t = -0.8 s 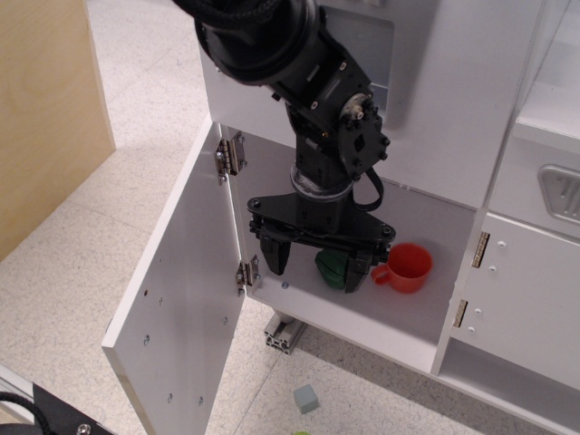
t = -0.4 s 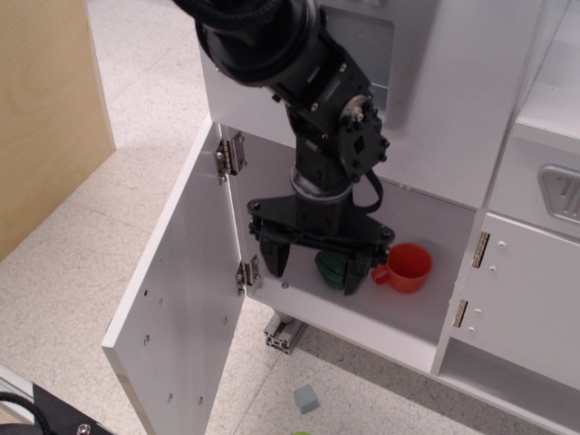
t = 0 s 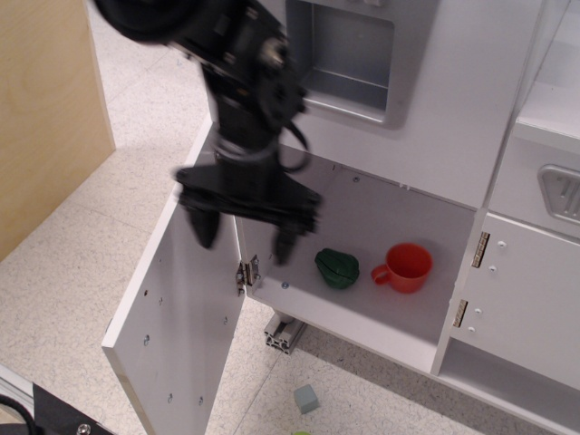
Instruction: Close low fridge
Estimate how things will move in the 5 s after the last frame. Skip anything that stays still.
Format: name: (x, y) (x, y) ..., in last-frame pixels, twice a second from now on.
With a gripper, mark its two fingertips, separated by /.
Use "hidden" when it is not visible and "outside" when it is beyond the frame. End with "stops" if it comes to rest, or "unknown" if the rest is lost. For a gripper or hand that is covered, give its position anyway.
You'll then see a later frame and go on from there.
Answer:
white lower fridge door: (184, 310) (184, 310) (184, 310) (202, 313) (256, 309) (265, 305) (275, 301) (279, 299) (287, 295) (313, 280) (337, 257)
black gripper: (207, 247)/(281, 265) (166, 232)/(238, 246) (126, 216)/(196, 227) (164, 243)/(236, 255) (212, 241)/(282, 248) (181, 250)/(251, 260) (150, 258)/(220, 272) (149, 281)/(215, 293) (184, 299)/(247, 306) (240, 291)/(303, 295) (279, 276)/(341, 276)

